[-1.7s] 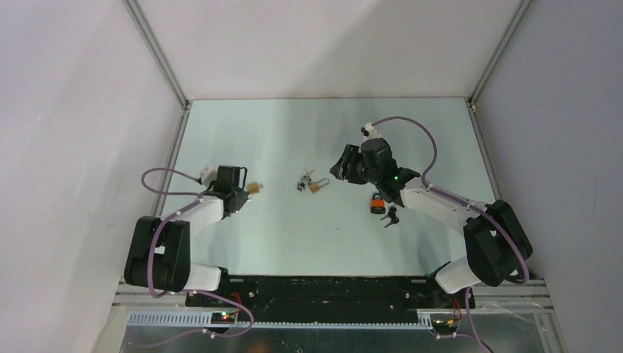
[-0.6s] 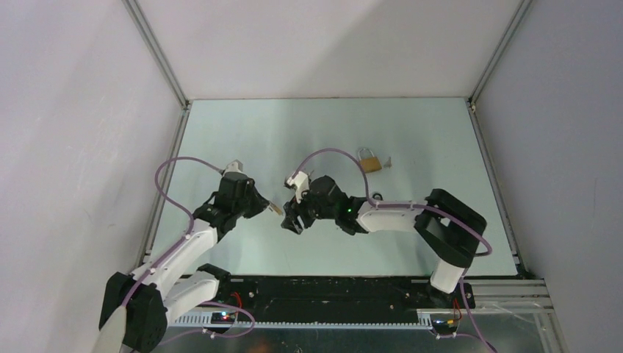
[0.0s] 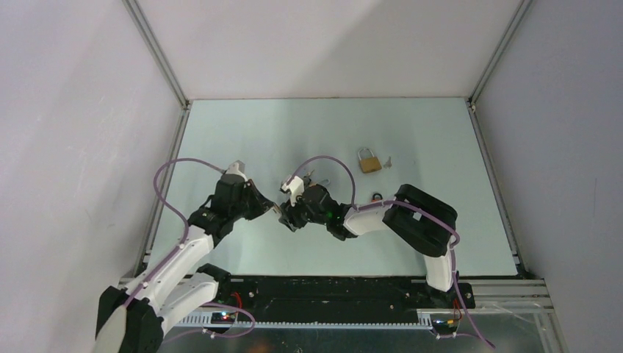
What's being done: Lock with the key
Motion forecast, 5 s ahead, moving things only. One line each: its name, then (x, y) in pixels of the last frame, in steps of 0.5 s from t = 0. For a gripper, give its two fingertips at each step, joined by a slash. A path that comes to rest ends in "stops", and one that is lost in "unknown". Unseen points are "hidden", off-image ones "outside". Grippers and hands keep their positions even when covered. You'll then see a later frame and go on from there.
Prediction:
brass padlock with key: (276, 209) (276, 209) (282, 193) (293, 181) (297, 170) (299, 168) (303, 178) (313, 199) (318, 208) (320, 209) (315, 198)
robot's left gripper: (272, 203)/(272, 203) (273, 203)/(273, 203) (262, 203)/(280, 196) (265, 178)/(283, 182) (290, 166)/(299, 178) (301, 168)/(301, 169) (302, 175)/(302, 175) (319, 201)/(319, 202) (319, 207)/(319, 208) (316, 198)/(317, 218) (308, 189)/(312, 209)
robot's right gripper: (280, 219)/(288, 209) (278, 214)/(279, 212) (283, 203)/(284, 203) (293, 194)/(293, 193) (294, 182)/(295, 181) (293, 182)/(293, 182) (314, 188)/(318, 169) (316, 191)/(320, 175) (318, 196)/(318, 195) (316, 197)/(316, 197) (312, 183)/(312, 183)

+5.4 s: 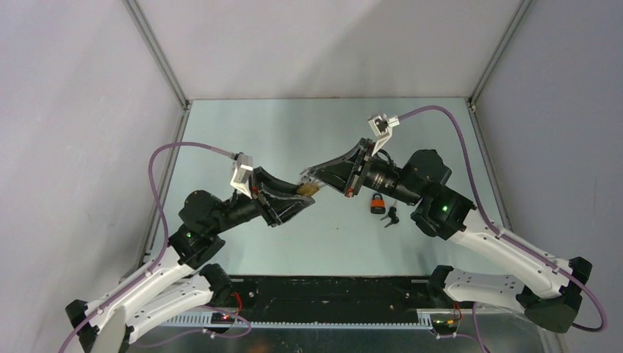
brass padlock with key: (310, 186) (310, 185) (311, 185) (311, 185) (315, 204) (317, 217) (314, 218) (313, 220) (313, 221) (310, 221) (306, 218)
robot's left gripper: (311, 190)/(314, 198) (309, 182)/(314, 193) (308, 183)/(311, 187) (310, 189)/(310, 189) (318, 212)/(318, 212) (316, 222)/(316, 222) (311, 220)/(311, 220) (312, 222)/(312, 222) (311, 223)/(311, 223) (309, 224)/(309, 224) (306, 219)/(306, 219)
robot's right gripper: (310, 169)/(310, 169) (311, 165)/(311, 165) (309, 167)/(309, 167) (314, 172)/(327, 161) (326, 194)/(326, 187) (319, 207)/(319, 207) (327, 209)/(329, 197) (330, 225)/(330, 203) (322, 217)/(322, 217) (315, 217)/(315, 217) (308, 213)/(308, 213)

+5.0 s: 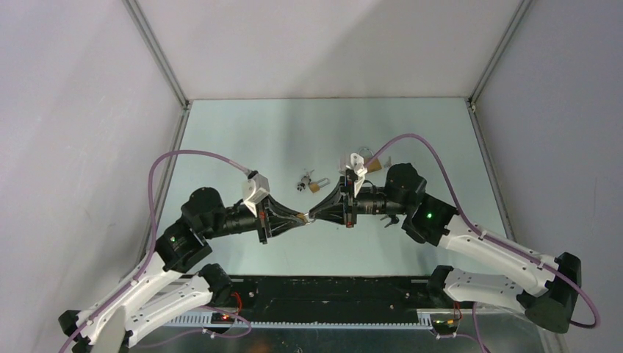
brass padlock with key: (306, 217) (307, 219) (307, 222) (304, 223) (303, 222) (301, 218) (295, 206) (296, 205) (303, 207) (307, 219) (305, 223)
robot's left gripper: (306, 219)/(306, 219) (306, 221)/(306, 221) (307, 225)/(307, 225) (305, 226)/(305, 226) (304, 226)/(304, 226) (303, 224)/(303, 224) (296, 207)/(296, 207) (296, 206)/(296, 206) (302, 209)/(302, 209) (306, 221)/(306, 221) (306, 225)/(306, 225)
robot's right gripper: (309, 213)/(309, 213) (314, 214)/(314, 214) (313, 217)/(313, 217) (310, 217)/(310, 217) (308, 217)/(308, 217) (306, 216)/(306, 216) (294, 202)/(294, 202) (298, 202)/(299, 199) (308, 225)/(309, 206) (312, 218)/(312, 218) (307, 222)/(307, 222)

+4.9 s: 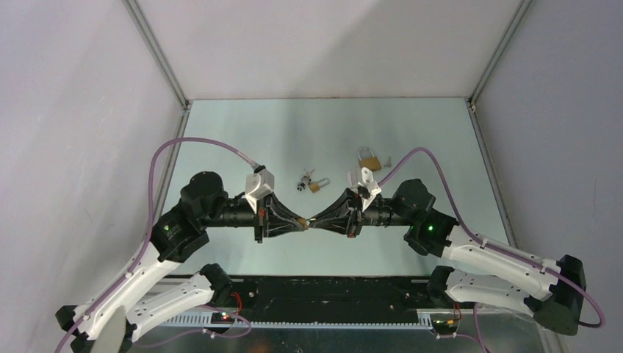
brass padlock with key: (306, 223) (297, 217) (296, 211) (300, 201) (302, 195) (304, 188) (305, 184) (305, 185) (308, 203) (310, 214) (310, 216)
robot's left gripper: (307, 225)/(307, 225) (300, 219)/(300, 219) (300, 213)/(300, 213) (305, 203)/(305, 203) (308, 200)/(308, 200) (309, 189)/(309, 189) (309, 180)/(309, 180) (305, 185)/(305, 185) (305, 208)/(305, 208) (307, 218)/(307, 218) (307, 219)/(307, 219)
robot's right gripper: (308, 222)/(308, 222) (297, 218)/(297, 218) (295, 211)/(295, 211) (296, 199)/(296, 199) (298, 196)/(298, 196) (297, 183)/(297, 183) (297, 174)/(297, 174) (316, 199)/(317, 183) (325, 212)/(328, 199) (322, 215)/(323, 207) (319, 217)/(319, 213)

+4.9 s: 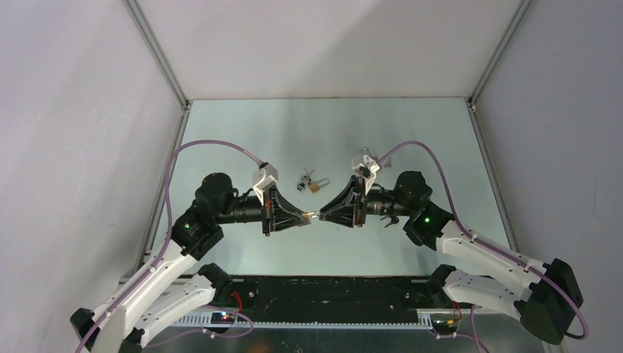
brass padlock with key: (310, 216) (310, 216) (310, 220) (304, 225) (300, 224) (299, 217) (299, 192) (299, 181) (300, 182) (302, 182) (307, 185)
robot's left gripper: (307, 219)/(307, 219) (308, 218)/(308, 218) (308, 220)/(308, 220) (303, 228)/(303, 228) (300, 227)/(300, 227) (299, 221)/(299, 221) (299, 191)/(299, 191) (296, 180)/(296, 180) (302, 180)/(302, 180) (302, 181)/(302, 182) (303, 185)/(309, 197)
robot's right gripper: (319, 216)/(320, 211) (319, 218)/(319, 214) (319, 217)/(319, 217) (309, 226)/(309, 226) (302, 224)/(302, 224) (300, 218)/(300, 218) (319, 201)/(325, 188) (308, 191)/(313, 179) (304, 172)/(305, 163) (300, 169)/(300, 169) (307, 169)/(307, 169)

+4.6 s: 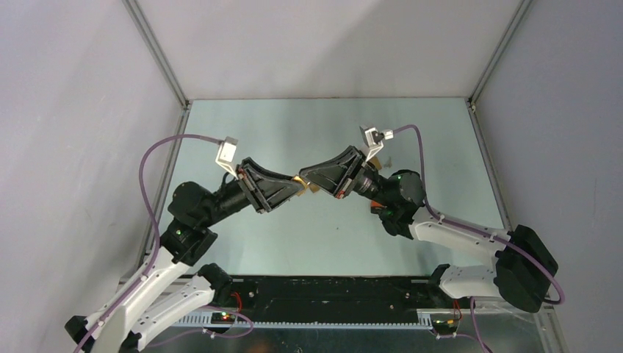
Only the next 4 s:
brass padlock with key: (302, 182) (308, 186) (311, 187) (326, 172) (317, 213) (309, 238) (301, 234) stops
robot's left gripper: (302, 180)/(303, 184) (305, 187)/(310, 200) (308, 198)/(308, 198) (304, 197)/(304, 197) (285, 216)/(285, 216) (289, 225)/(291, 225) (277, 219)/(295, 216) (252, 201)/(276, 194) (217, 191)/(244, 185)
robot's right gripper: (301, 169)/(301, 169) (309, 170)/(309, 170) (311, 175)/(311, 175) (329, 157)/(329, 157) (311, 201)/(311, 201) (305, 230)/(305, 230) (295, 224)/(304, 223) (320, 197)/(339, 194) (403, 169)/(431, 175)

